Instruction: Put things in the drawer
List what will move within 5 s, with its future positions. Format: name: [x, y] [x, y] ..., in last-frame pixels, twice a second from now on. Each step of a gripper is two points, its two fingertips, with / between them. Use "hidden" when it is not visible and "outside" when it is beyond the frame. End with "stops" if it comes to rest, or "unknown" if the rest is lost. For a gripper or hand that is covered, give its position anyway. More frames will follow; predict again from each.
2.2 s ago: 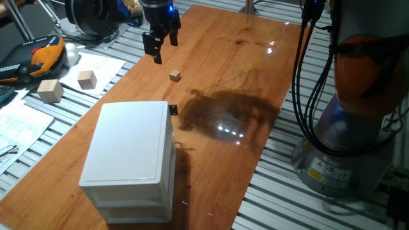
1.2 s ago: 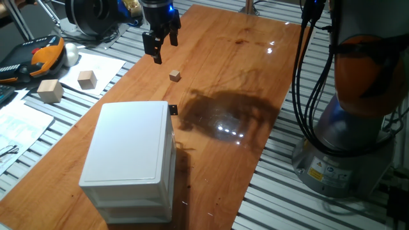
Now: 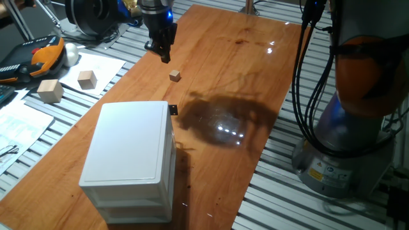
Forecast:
gripper: [164, 60]/[167, 57] [162, 64]/[162, 64] [157, 64]/[157, 64] [156, 69]/[156, 69] stops

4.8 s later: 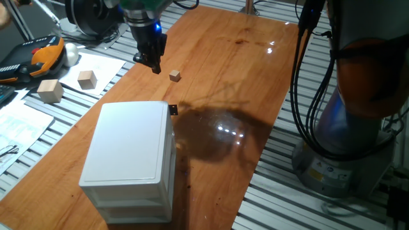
gripper: [156, 70]/[156, 70] [156, 70]/[156, 70] [156, 70]/[156, 70] [156, 70]/[156, 70] [156, 70]/[156, 70] [149, 72]/[149, 72] [145, 75]/[145, 75] [142, 77]/[142, 77] [140, 78]/[140, 78] [139, 80]/[139, 80] [138, 84]/[139, 82]

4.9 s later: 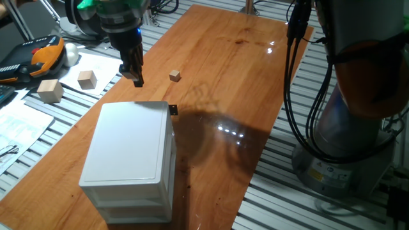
translucent drawer with black handle: [130, 151] [130, 151] [130, 151] [130, 151] [130, 151] [130, 151] [130, 150] [130, 149] [129, 147] [129, 145] [130, 142]
gripper: [138, 83]/[139, 81] [136, 88]/[139, 82] [133, 93]/[138, 83] [133, 93]/[136, 87] [132, 97]/[135, 91] [132, 99]/[135, 93] [132, 102]/[135, 95] [133, 100]/[134, 98] [133, 98]/[134, 96] stops

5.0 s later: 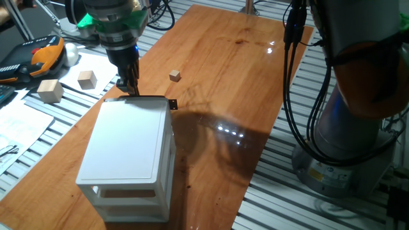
translucent drawer with black handle: [130, 142] [131, 140] [131, 137] [133, 134] [134, 132] [135, 130] [135, 128] [135, 127] stops
gripper: [134, 95]/[134, 94] [135, 93]/[135, 92] [135, 91]/[136, 90] [137, 88]/[137, 87] [139, 87]/[139, 86] [140, 85]/[141, 84] [142, 84]/[142, 82] [143, 82]/[143, 81] [144, 81]/[144, 80] stops

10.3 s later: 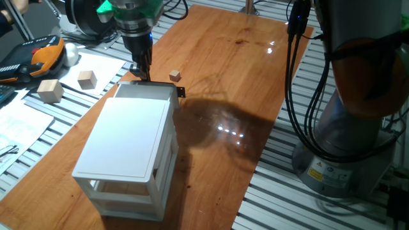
translucent drawer with black handle: [135, 125] [135, 125] [134, 125] [133, 125] [132, 125] [131, 125] [132, 123] [134, 122] [135, 120] [135, 119] [136, 117]
gripper: [145, 80]/[146, 79] [144, 80]/[145, 79] [144, 80]/[145, 79] [144, 80]/[145, 79] [144, 80]/[145, 79] [144, 80]/[145, 79] [144, 80]/[145, 79] [144, 79]/[145, 78] [145, 75]/[145, 74] [145, 74]/[145, 73] [145, 71]/[146, 70]

